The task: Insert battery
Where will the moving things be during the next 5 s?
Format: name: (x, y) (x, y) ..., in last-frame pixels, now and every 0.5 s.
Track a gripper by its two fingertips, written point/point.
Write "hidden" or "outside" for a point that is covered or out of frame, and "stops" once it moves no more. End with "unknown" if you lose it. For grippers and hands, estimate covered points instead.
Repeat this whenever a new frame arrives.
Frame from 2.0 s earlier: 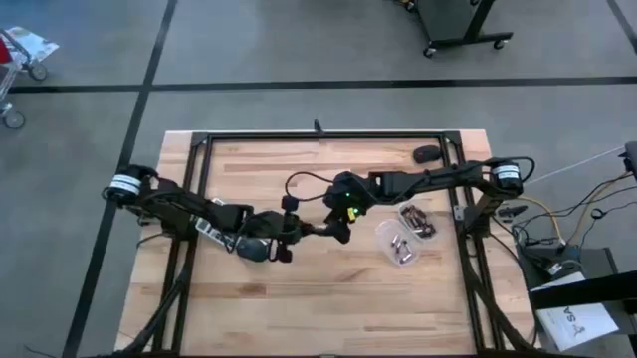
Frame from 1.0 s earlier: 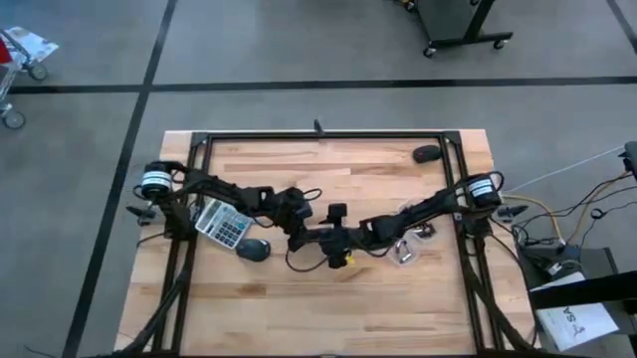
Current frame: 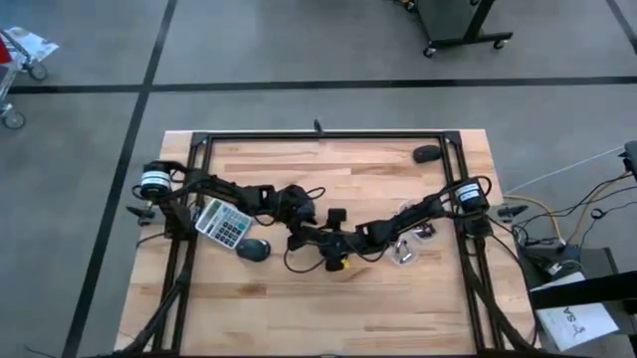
black battery cover: hidden hidden hidden hidden hidden hidden hidden (332, 240) hidden (327, 217) (327, 217)
right gripper: (317, 227)/(317, 245) (319, 227)/(317, 244) (320, 227)/(317, 244) (322, 228)/(317, 244) (322, 231)/(319, 243) (324, 233)/(321, 243) (328, 234)/(326, 244) (331, 228)/(329, 238) (329, 213)/(326, 223) (337, 212)/(333, 224) (365, 218)/(363, 230)

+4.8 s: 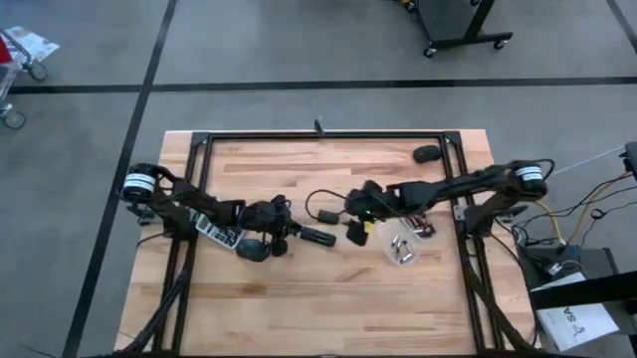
small battery: (401, 248) hidden hidden hidden hidden hidden hidden hidden hidden hidden (388, 258)
right gripper: (350, 214)/(345, 225) (388, 225)/(388, 237) (391, 232)/(395, 243) (392, 236)/(398, 245) (393, 237)/(400, 245) (391, 239)/(398, 245) (389, 240)/(394, 246) (385, 243)/(390, 247) (385, 244)/(388, 248) (375, 242)/(377, 246) (357, 238)/(358, 242)

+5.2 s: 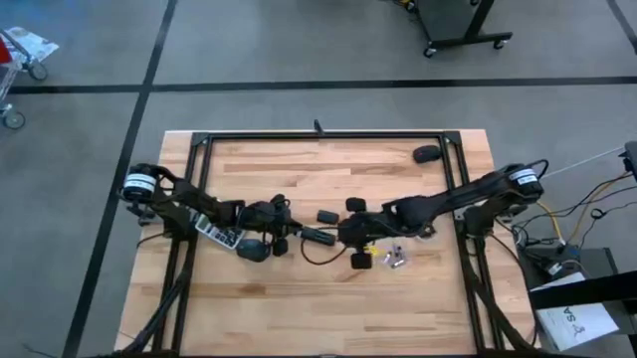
right gripper: (350, 237)/(350, 241) (339, 237)/(338, 242) (327, 238)/(326, 242) (327, 237)/(326, 242) (330, 237)/(329, 242) (344, 238)/(342, 243) (366, 239)/(362, 244) (387, 240)/(382, 245) (392, 244)/(386, 249) (394, 249)/(385, 252) (394, 251)/(385, 254)

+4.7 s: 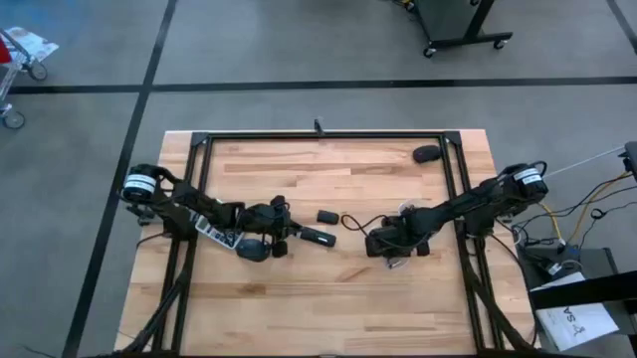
clear plastic tub with a few batteries: (393, 248) (393, 248) (391, 247) (388, 248) (386, 246) (385, 236) (384, 231) stops
right gripper: (394, 251)/(385, 254) (393, 251)/(385, 254) (388, 249)/(381, 252) (384, 249)/(377, 254) (381, 250)/(376, 254) (379, 240)/(375, 245) (365, 231)/(362, 235) (342, 226)/(339, 230) (329, 231)/(327, 235) stops

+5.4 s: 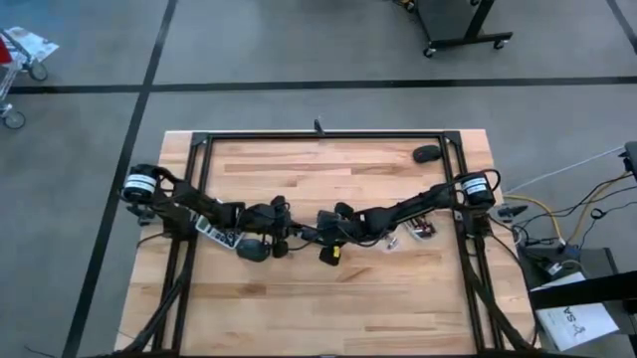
left gripper: (303, 227)/(300, 236) (303, 226)/(300, 237) (313, 229)/(311, 236) (317, 232)/(316, 237) (319, 234)/(318, 237) (316, 234)/(315, 237) (307, 232)/(306, 235) (299, 231)/(298, 235) stops
right gripper: (325, 235)/(323, 239) (324, 235)/(322, 239) (325, 235)/(323, 239) (325, 235)/(323, 239) (326, 234)/(324, 239) (329, 232)/(326, 239) (329, 222)/(326, 230) (344, 222)/(341, 230) (362, 238)/(360, 246) (370, 246)/(369, 253) (371, 238)/(370, 245)

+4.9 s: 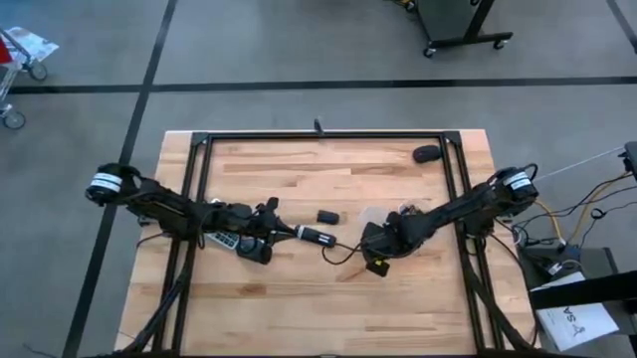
clear plastic tub with a few batteries: (381, 227) (379, 208) (378, 190) (378, 185) stops
left gripper: (298, 232)/(297, 236) (298, 232)/(297, 236) (298, 232)/(297, 236) (297, 231)/(297, 235) (297, 231)/(297, 234) (297, 229)/(297, 232) (297, 227)/(297, 230) (298, 225)/(298, 228) (297, 223)/(297, 226) stops
right gripper: (372, 242)/(371, 249) (368, 223)/(366, 231) (364, 205)/(361, 212) (347, 205)/(344, 215) (327, 211)/(324, 223) (327, 212)/(324, 223) (327, 212)/(324, 223) (328, 213)/(325, 223) (330, 216)/(327, 226) (332, 218)/(330, 228) (330, 224)/(327, 234)

